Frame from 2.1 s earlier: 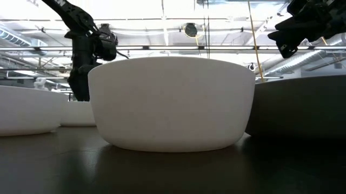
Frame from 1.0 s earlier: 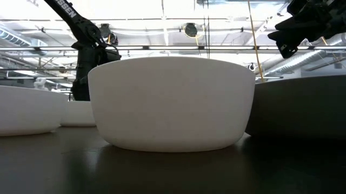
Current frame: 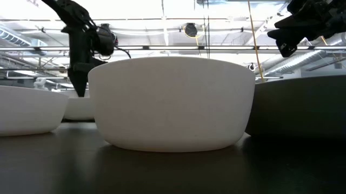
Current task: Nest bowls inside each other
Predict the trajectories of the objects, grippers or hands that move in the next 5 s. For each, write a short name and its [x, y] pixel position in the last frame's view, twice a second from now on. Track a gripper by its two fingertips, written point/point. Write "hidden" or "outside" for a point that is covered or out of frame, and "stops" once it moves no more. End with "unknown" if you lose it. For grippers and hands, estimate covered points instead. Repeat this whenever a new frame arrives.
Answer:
small white bowl: [87, 105] [81, 93] [74, 80] [74, 67] [84, 67] [112, 23] [144, 24] [177, 33] [189, 57] [188, 71] hidden
left gripper: [82, 99]/[81, 99] [79, 88]/[77, 87] [73, 75]/[72, 75] [68, 63]/[66, 62] [71, 63]/[70, 63] [98, 32]/[97, 31] [131, 39]/[131, 37] [162, 48]/[162, 46] [174, 64]/[174, 62] [177, 74]/[177, 73] [177, 84]/[176, 83]
right gripper: [274, 25]/[267, 34] [274, 25]/[267, 34] [274, 25]/[267, 34] [274, 25]/[267, 34] [274, 31]/[267, 40] [272, 27]/[265, 37] [272, 27]/[265, 37] [273, 27]/[266, 36] [276, 24]/[268, 33] [280, 18]/[271, 26] [282, 15]/[273, 24]

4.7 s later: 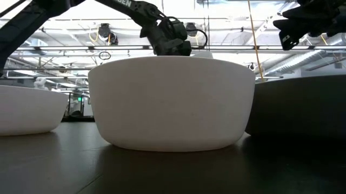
left gripper: [176, 77]/[176, 75] [177, 89]/[176, 88] [167, 92]/[165, 91] [163, 91]/[162, 89] [160, 90]/[159, 89] [161, 87]/[160, 86] [162, 86]/[161, 85] [162, 91]/[161, 90] [162, 94]/[161, 93] stops
right gripper: [282, 14]/[273, 23] [282, 16]/[273, 25] [283, 20]/[274, 29] stops

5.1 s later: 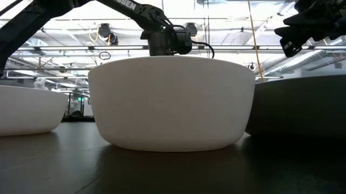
left gripper: [164, 94]/[163, 93] [162, 95]/[161, 94] [159, 94]/[157, 93] [158, 94]/[157, 93] [162, 89]/[161, 88] [166, 85]/[165, 84] [167, 85]/[165, 84] [166, 88]/[164, 87] [165, 91]/[163, 89] [161, 94]/[159, 93] [163, 83]/[162, 82]

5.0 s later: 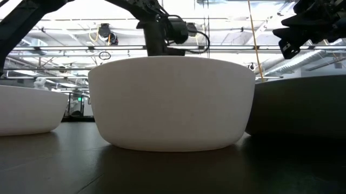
left gripper: [163, 83]/[162, 82] [163, 86]/[161, 85] [161, 91]/[160, 90] [160, 94]/[158, 93] [158, 95]/[157, 94] [158, 95]/[157, 94] [160, 91]/[158, 90] [162, 88]/[160, 87] [162, 91]/[160, 89] [162, 93]/[160, 91] [162, 94]/[160, 93]

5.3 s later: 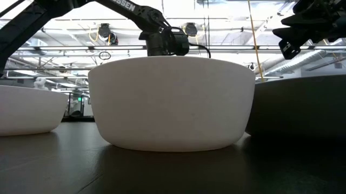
left gripper: [162, 94]/[160, 93] [165, 94]/[162, 94] [165, 78]/[162, 78] [161, 57]/[159, 59] [140, 18]/[144, 29] [119, 11]/[123, 23] [107, 19]/[111, 30] [101, 23]/[106, 33] [92, 30]/[96, 40] [88, 36]/[92, 45] [87, 50]/[93, 56]

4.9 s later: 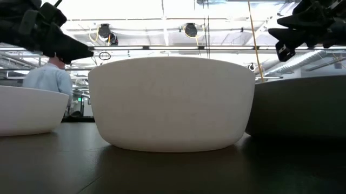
left gripper: [89, 47]/[94, 54] [82, 58]/[89, 65] stops
right gripper: [277, 21]/[268, 31] [283, 16]/[272, 26] [295, 0]/[279, 8] [285, 0]/[271, 2] [278, 0]/[264, 0] [274, 1]/[261, 5] [268, 5]/[257, 17] [277, 28]/[266, 40] [287, 46]/[279, 64] [295, 51]/[288, 62] [308, 77]/[292, 61]

